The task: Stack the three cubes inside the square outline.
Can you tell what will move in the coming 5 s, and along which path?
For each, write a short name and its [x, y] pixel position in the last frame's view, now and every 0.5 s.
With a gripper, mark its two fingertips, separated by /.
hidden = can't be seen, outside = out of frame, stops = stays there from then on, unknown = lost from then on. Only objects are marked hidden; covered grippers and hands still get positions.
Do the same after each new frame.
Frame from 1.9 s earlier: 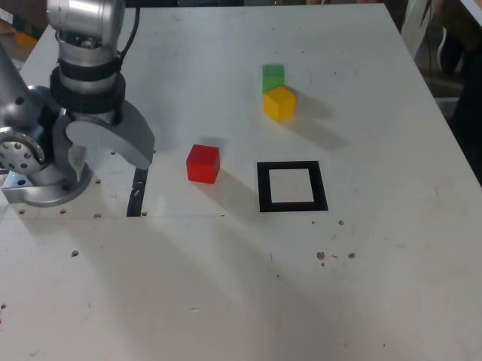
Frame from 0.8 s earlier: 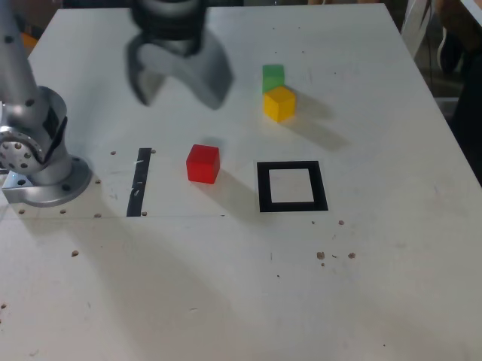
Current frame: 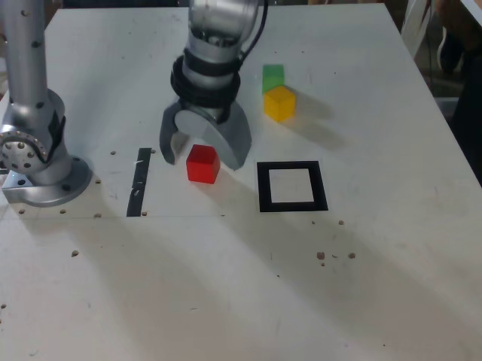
red cube: [203, 164] [203, 164] [202, 163] [222, 152] [259, 146] [281, 154] [290, 168] [293, 174] stops
gripper: [232, 178]/[182, 157] [219, 180]/[194, 172] [206, 175]/[193, 170] [232, 156]/[218, 152] [272, 151]/[257, 148] [282, 168]/[268, 166] [293, 179]/[277, 176] [320, 191]/[276, 182] [318, 173]/[261, 161] [315, 82]/[258, 71] [297, 76]/[249, 64]

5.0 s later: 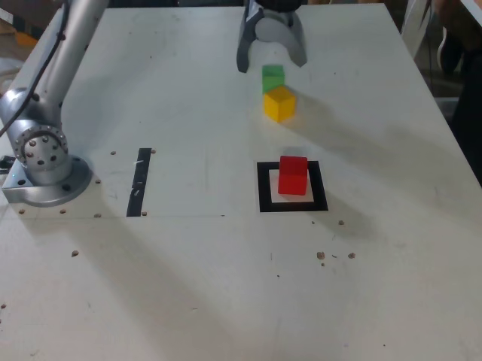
yellow cube: [279, 104] [279, 104] [279, 104] [279, 104] [279, 104] [279, 104] [279, 104] [282, 104] [287, 91] [289, 98] [288, 124]
gripper: [297, 76]/[249, 64] [287, 85]/[254, 76] [280, 87]/[260, 82] [306, 92]/[260, 80] [306, 89]/[253, 77] [313, 101]/[263, 101] [293, 112]/[261, 112] [283, 113]/[266, 113] [282, 110]/[272, 109] [290, 105]/[276, 102] [285, 143]/[271, 140]

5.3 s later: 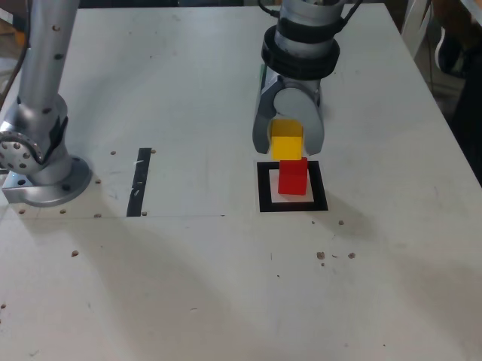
yellow cube: [287, 140] [291, 146] [292, 154] stops
green cube: [271, 79] [271, 79] [271, 79] [271, 79] [271, 79] [271, 79] [271, 79] [271, 79] [265, 79] [253, 66] [258, 86]
gripper: [289, 149]/[274, 146] [295, 158]/[281, 155] [296, 163]/[279, 160] [322, 170]/[278, 161] [331, 133]/[265, 118] [303, 84]/[248, 75] [287, 77]/[242, 71] [275, 89]/[256, 85] [267, 88]/[259, 86] [255, 70]/[246, 68] [264, 97]/[252, 95]

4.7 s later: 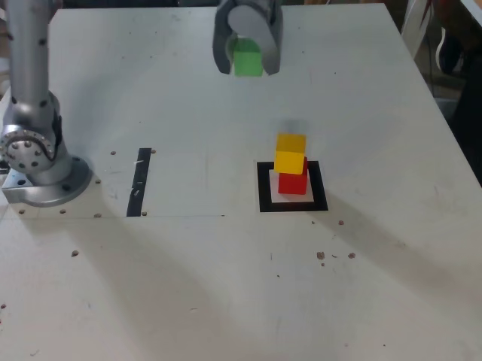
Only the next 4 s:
green cube: [248, 57] [265, 106] [280, 117] [289, 124] [289, 127] [290, 131] stops
gripper: [249, 68]/[239, 66] [266, 119]/[254, 117] [285, 131]/[273, 129] [289, 137]/[275, 134] [300, 141]/[277, 137] [341, 149]/[271, 135] [334, 107]/[256, 96] [221, 112]/[146, 97] [185, 169]/[117, 157]

